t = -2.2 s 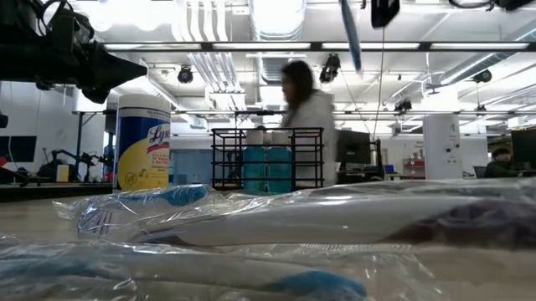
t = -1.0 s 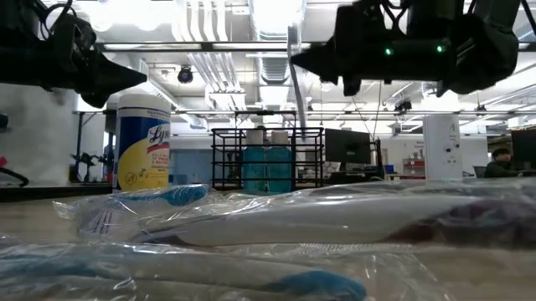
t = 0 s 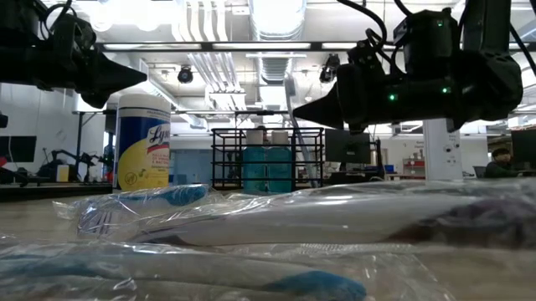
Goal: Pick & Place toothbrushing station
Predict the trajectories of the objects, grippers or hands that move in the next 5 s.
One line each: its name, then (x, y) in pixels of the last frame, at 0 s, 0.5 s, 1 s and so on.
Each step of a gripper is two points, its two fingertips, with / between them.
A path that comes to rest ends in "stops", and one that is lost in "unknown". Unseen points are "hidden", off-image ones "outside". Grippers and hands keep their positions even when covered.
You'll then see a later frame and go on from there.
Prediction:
wrapped blue and white toothbrush: (141, 201) (141, 201) (141, 201) (141, 201) (141, 201) (141, 201) (141, 201) (141, 201) (141, 201) (154, 143) (166, 85)
robot's left gripper: (143, 81)/(143, 81) (143, 78)/(143, 78) (143, 79)/(143, 78) (143, 79)/(143, 78) (143, 79)/(143, 79) (141, 76)/(141, 76) (140, 40)/(140, 40) (119, 59)/(83, 42) (118, 166)/(60, 161) (125, 205)/(81, 210) (124, 156)/(118, 157)
robot's right gripper: (294, 113)/(294, 113) (291, 105)/(294, 109) (302, 80)/(306, 87) outside (396, 8)/(396, 8) (413, 50)/(413, 50) (415, 53)/(415, 53) (415, 52)/(415, 52) (415, 54)/(415, 55) (415, 54)/(415, 55) (415, 47)/(415, 47)

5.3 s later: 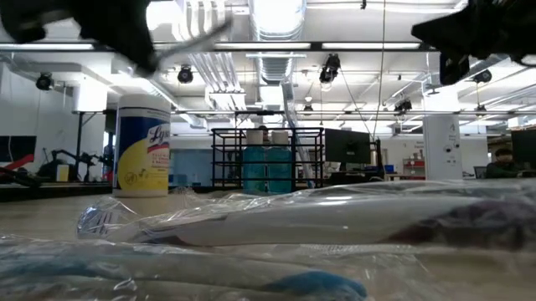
wrapped blue and white toothbrush: (174, 50) (191, 12) hidden hidden hidden (251, 17) (270, 8) (310, 6) (312, 13) (282, 17) (263, 13)
robot's left gripper: (157, 62)/(155, 63) (180, 11)/(179, 13) outside outside outside outside outside outside outside outside outside
robot's right gripper: (411, 30)/(411, 30) outside outside outside/(224, 10) outside/(221, 4) outside outside outside outside outside outside

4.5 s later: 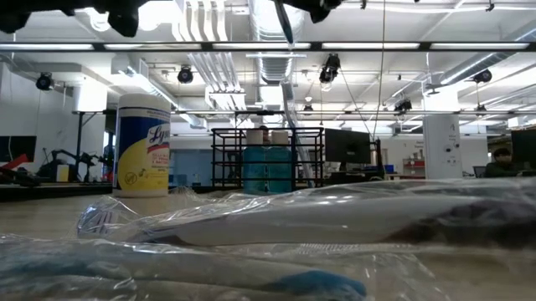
wrapped blue and white toothbrush: (282, 17) (263, 13) (251, 10) (251, 9) (239, 10) (210, 13) (198, 37) (215, 69) (237, 99) (240, 129) (235, 131)
robot's left gripper: outside outside outside outside outside outside outside (223, 48)/(223, 47) (243, 74)/(243, 74) (248, 106)/(249, 105) (242, 115)/(243, 115)

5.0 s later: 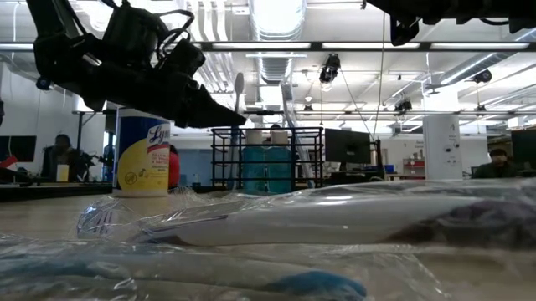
robot's left gripper: (242, 115)/(243, 115) (242, 105)/(242, 104) (210, 60)/(206, 52) (152, 47)/(148, 44) (127, 65)/(127, 65) (124, 75)/(123, 75) stops
robot's right gripper: outside outside outside outside (378, 5)/(378, 5) (394, 24)/(394, 24) (382, 31)/(382, 31) (307, 88)/(303, 100) (296, 175)/(293, 174) (294, 197)/(294, 195) (311, 225)/(311, 220)

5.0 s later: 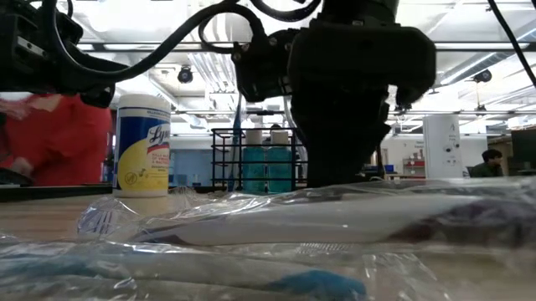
wrapped green and white toothbrush: hidden hidden hidden (318, 110) hidden hidden (294, 74) (292, 100) (295, 120) (298, 133) (298, 129)
robot's right gripper: (311, 225)/(311, 220) (310, 229)/(309, 224) (303, 209)/(303, 209) outside outside (316, 1)/(316, 1) (289, 50)/(289, 50) (286, 80)/(286, 80) (292, 109)/(292, 109) (292, 119)/(293, 119) (287, 87)/(294, 93)

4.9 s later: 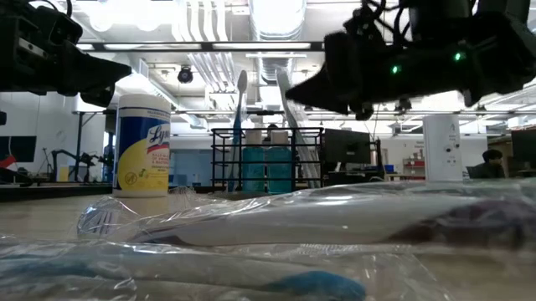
robot's left gripper: (125, 76)/(124, 76) (125, 75)/(124, 75) (125, 75)/(124, 75) (125, 75)/(124, 74) (125, 74)/(124, 74) (125, 74)/(124, 74) (125, 76)/(124, 75) (124, 76)/(124, 75) (124, 76)/(124, 75) (124, 75)/(124, 74) (125, 60)/(124, 59)
robot's right gripper: (286, 94)/(293, 99) (300, 58)/(307, 66) outside (414, 39)/(414, 39) (431, 78)/(431, 78) (384, 65)/(381, 71) (336, 145)/(327, 151) (362, 192)/(346, 188) (373, 249)/(355, 237) (370, 227)/(369, 227) (299, 70)/(299, 71)

